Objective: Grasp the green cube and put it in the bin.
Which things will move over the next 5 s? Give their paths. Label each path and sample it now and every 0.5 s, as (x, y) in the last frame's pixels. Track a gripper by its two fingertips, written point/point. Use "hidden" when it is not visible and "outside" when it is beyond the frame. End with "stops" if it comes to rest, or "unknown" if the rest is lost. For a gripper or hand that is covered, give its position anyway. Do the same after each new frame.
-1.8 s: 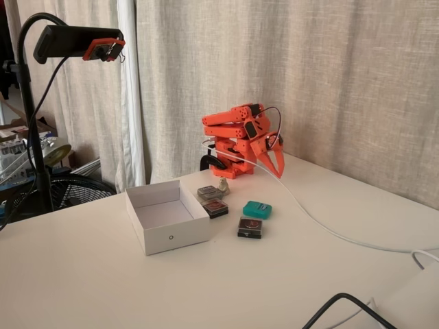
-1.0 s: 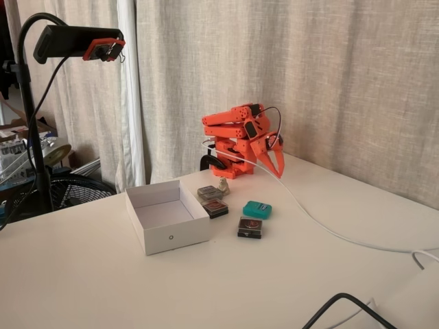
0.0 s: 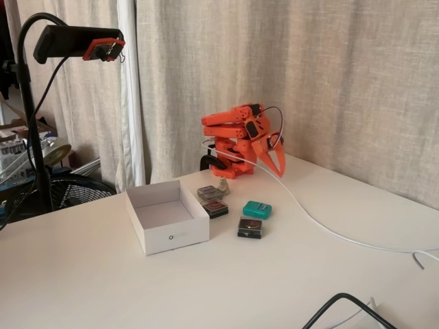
gripper: (281, 177)/(281, 177) (297, 162)/(297, 162) (342, 117)/(350, 110) (279, 173)/(317, 178) (259, 186)/(276, 202) (248, 193)/(254, 214) (243, 192)/(241, 216) (254, 198)/(260, 218) (256, 203)/(262, 223) (256, 205)/(262, 222) (256, 209)/(260, 221)

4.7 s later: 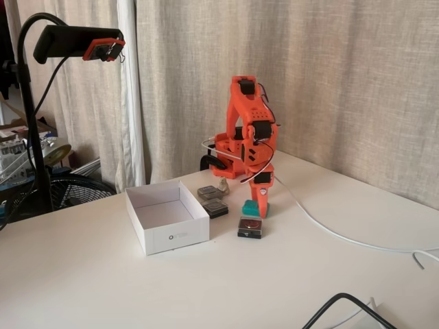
teal plastic case: (256, 208) (255, 209) (254, 209) (239, 204) (203, 190) (167, 175) (160, 216) hidden hidden hidden hidden
gripper: (256, 206)/(262, 222) (256, 209)/(259, 220) (255, 210)/(258, 219) (254, 211)/(256, 219) (259, 190)/(262, 191) (174, 183)/(166, 180) (160, 198)/(152, 196) (185, 200)/(185, 196) (292, 161)/(314, 145) (315, 148)/(333, 128) (299, 161)/(317, 144)

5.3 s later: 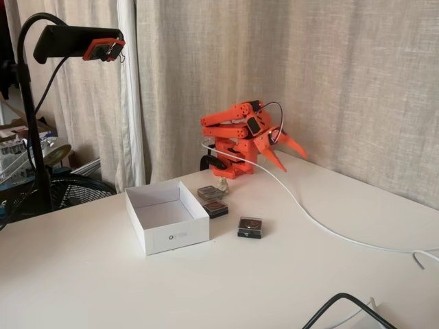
gripper: (286, 172)/(306, 161) (286, 172)/(306, 161) (286, 172)/(306, 161) (286, 172)/(306, 161) (286, 172)/(306, 161) (286, 171)/(286, 171) stops

